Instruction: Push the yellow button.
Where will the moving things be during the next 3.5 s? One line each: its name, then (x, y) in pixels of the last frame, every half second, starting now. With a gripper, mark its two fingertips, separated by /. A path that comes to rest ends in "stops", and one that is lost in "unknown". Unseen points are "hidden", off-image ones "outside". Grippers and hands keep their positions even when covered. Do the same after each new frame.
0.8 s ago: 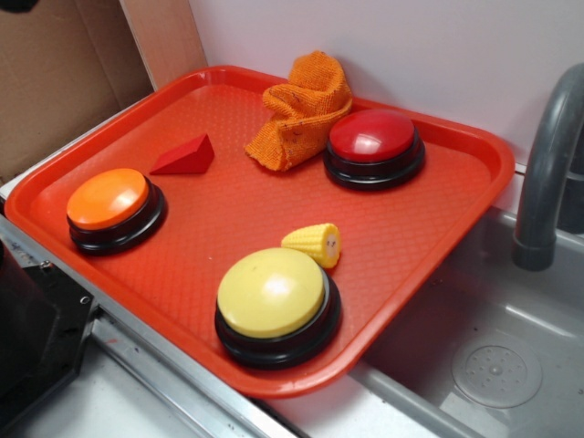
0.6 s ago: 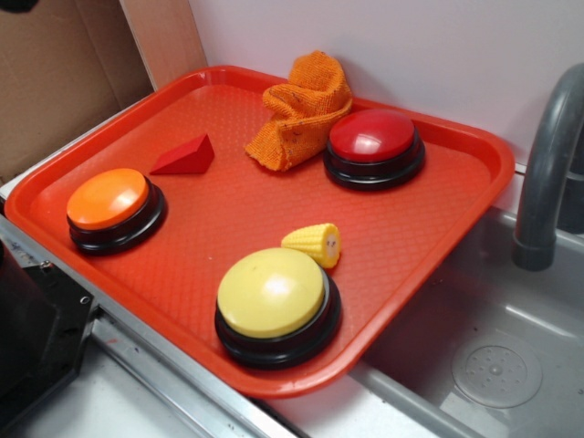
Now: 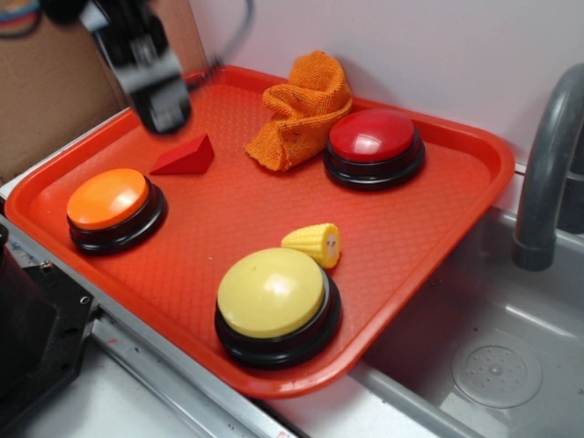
robot's right gripper: (138, 76)/(169, 121) (262, 190)/(278, 260) (268, 267)/(285, 336) (261, 281)/(281, 347) (261, 280)/(286, 346) (226, 214)/(255, 279) (207, 202)/(236, 263) (196, 196)/(225, 254)

